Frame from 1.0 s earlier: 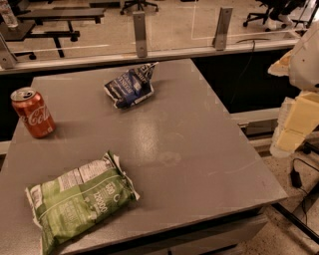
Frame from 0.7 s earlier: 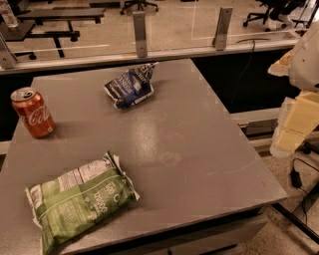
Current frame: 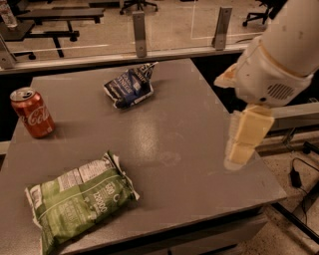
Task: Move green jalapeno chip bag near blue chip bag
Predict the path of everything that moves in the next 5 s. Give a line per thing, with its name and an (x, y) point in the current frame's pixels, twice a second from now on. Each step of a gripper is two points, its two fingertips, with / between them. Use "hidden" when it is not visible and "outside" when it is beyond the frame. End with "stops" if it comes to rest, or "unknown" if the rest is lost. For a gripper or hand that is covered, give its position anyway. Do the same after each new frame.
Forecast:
green jalapeno chip bag: (80, 200) (80, 200) (80, 200) (80, 200) (80, 200) (78, 199) (77, 198) (103, 154) (130, 107) (146, 92) (161, 78)
robot gripper: (232, 165)/(216, 83) (196, 181)/(175, 97) (169, 195)/(148, 111) (147, 209)/(129, 125) (125, 223)/(109, 138) (119, 212)/(109, 165) (113, 200)/(110, 191) (132, 156)/(130, 148) (154, 114)/(152, 107) (166, 101)/(164, 94) (178, 87)/(176, 81)

